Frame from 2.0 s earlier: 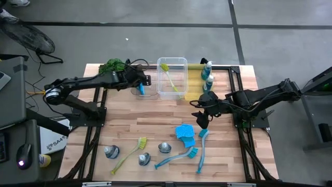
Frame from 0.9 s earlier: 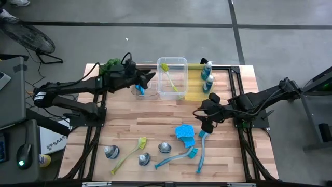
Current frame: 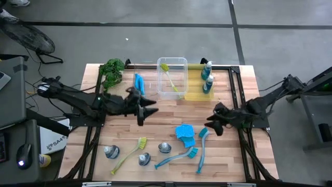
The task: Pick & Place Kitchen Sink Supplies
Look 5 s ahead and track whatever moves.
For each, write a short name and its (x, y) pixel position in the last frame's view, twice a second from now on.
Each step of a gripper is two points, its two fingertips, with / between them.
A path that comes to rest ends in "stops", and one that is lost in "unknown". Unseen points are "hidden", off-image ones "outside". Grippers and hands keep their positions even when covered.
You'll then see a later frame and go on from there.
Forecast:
blue sponge: (185, 131) (185, 131) (185, 131) (185, 131) (184, 130) (184, 130) (186, 117) (194, 107) (198, 102) (199, 96) (197, 94)
robot's left gripper: (156, 103)/(159, 109) (158, 115)/(160, 123) (158, 119)/(159, 126) (158, 119)/(159, 127) (158, 120)/(159, 127) (158, 120)/(159, 127) (158, 116)/(160, 123) (160, 101)/(163, 107) (163, 91)/(166, 96) (163, 88)/(166, 92) (163, 79)/(167, 84)
robot's right gripper: (204, 125)/(206, 120) (197, 131)/(200, 129) (191, 134)/(195, 131) (190, 135)/(193, 133) (191, 134)/(191, 134) (191, 134)/(191, 134) (194, 120)/(194, 120) (201, 107)/(201, 107) (205, 104)/(205, 104) (208, 96)/(208, 96) (207, 90)/(207, 90)

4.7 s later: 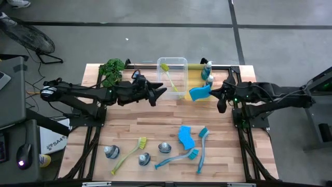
blue sponge: (200, 93) (195, 94) (189, 95) (184, 98) (181, 99) (180, 99) (180, 99) (180, 99) (176, 90) (159, 75) (146, 72)
robot's left gripper: (163, 83)/(166, 87) (164, 80)/(167, 86) (167, 87)/(170, 95) (172, 93)/(174, 101) (172, 96)/(175, 102) (174, 98)/(175, 101) (174, 99)/(175, 100) (174, 100)/(174, 101) (171, 89)/(171, 90) (154, 76)/(154, 76) (141, 73)/(142, 73)
robot's right gripper: (209, 93)/(209, 92) (206, 92)/(206, 92) (199, 93)/(199, 93) (192, 97)/(192, 97) (190, 97)/(190, 97) (188, 97)/(188, 97) (188, 98)/(188, 97) (189, 100)/(189, 98) (199, 99)/(201, 92) (206, 100)/(208, 93) (206, 95)/(209, 89)

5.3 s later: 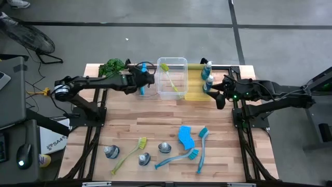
blue sponge: (144, 73) (144, 77) (144, 80) (145, 83) stops
robot's left gripper: (142, 74)/(142, 74) (143, 78)/(144, 78) (143, 79)/(144, 79) (140, 82)/(145, 82) (139, 78)/(144, 77) (150, 78)/(155, 80) (158, 94)/(161, 99) (157, 113)/(158, 119) (153, 125)/(153, 133) (150, 132)/(149, 140) (150, 132)/(149, 140)
robot's right gripper: (206, 93)/(210, 87) (206, 91)/(210, 86) (206, 92)/(210, 87) (206, 95)/(209, 90) (206, 99)/(208, 93) (207, 112)/(208, 106) (202, 129)/(205, 124) (194, 144)/(199, 140) (192, 144)/(198, 141) (191, 143)/(197, 139) (190, 142)/(196, 139)

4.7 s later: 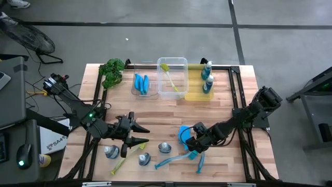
blue sponge: (186, 137) (186, 137) (185, 137) (185, 137) (185, 137) (185, 137) (185, 135) (184, 130) (185, 118) (187, 112) (186, 108)
robot's left gripper: (150, 132)/(149, 140) (150, 132)/(149, 140) (150, 133)/(149, 140) (150, 133)/(149, 140) (150, 133)/(149, 140) (150, 132)/(149, 140) (150, 132)/(149, 140) (150, 128)/(150, 135) (158, 110)/(160, 116) (168, 99)/(171, 107) (168, 97)/(172, 102)
robot's right gripper: (191, 142)/(197, 139) (190, 142)/(196, 139) (188, 142)/(194, 140) (189, 142)/(193, 140) (189, 142)/(192, 141) (191, 142)/(191, 142) (190, 142)/(190, 142) (191, 133)/(191, 133) (192, 118)/(192, 118) (194, 112)/(194, 112) (192, 103)/(192, 103)

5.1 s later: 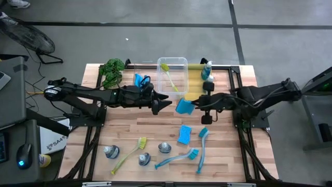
blue sponge: (185, 106) (175, 111) (170, 112) (168, 112) (167, 113) (167, 114) (168, 111) (162, 94) (152, 78) (145, 74) (146, 75)
robot's left gripper: (168, 97)/(172, 102) (166, 102)/(170, 108) (163, 105)/(167, 110) (162, 105)/(166, 111) (164, 108)/(165, 111) (164, 110)/(164, 110) (164, 109)/(164, 109) (159, 91)/(159, 91) (148, 78)/(148, 78) (140, 75)/(140, 75) (144, 74)/(144, 74)
robot's right gripper: (191, 103)/(191, 103) (183, 106)/(183, 106) (178, 106)/(178, 106) (175, 107)/(175, 107) (175, 109)/(175, 109) (175, 110)/(175, 110) (177, 112)/(177, 106) (196, 104)/(197, 97) (204, 101)/(205, 94) (203, 99)/(206, 92) (203, 98)/(206, 90)

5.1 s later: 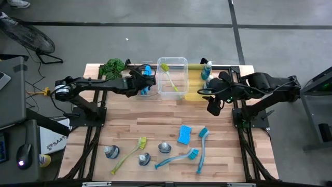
robot's left gripper: (144, 75)/(144, 75) (146, 78)/(147, 78) (145, 79)/(148, 79) (144, 80)/(149, 80) (142, 74)/(148, 74) (141, 86)/(145, 89) (132, 111)/(135, 113) (127, 123)/(130, 126) (122, 138)/(126, 140) (117, 141)/(122, 143) (108, 144)/(113, 146)
robot's right gripper: (203, 97)/(206, 90) (203, 97)/(206, 90) (202, 97)/(205, 90) (202, 98)/(205, 91) (202, 98)/(205, 91) (203, 100)/(205, 93) (203, 102)/(204, 94) (203, 104)/(204, 96) stops

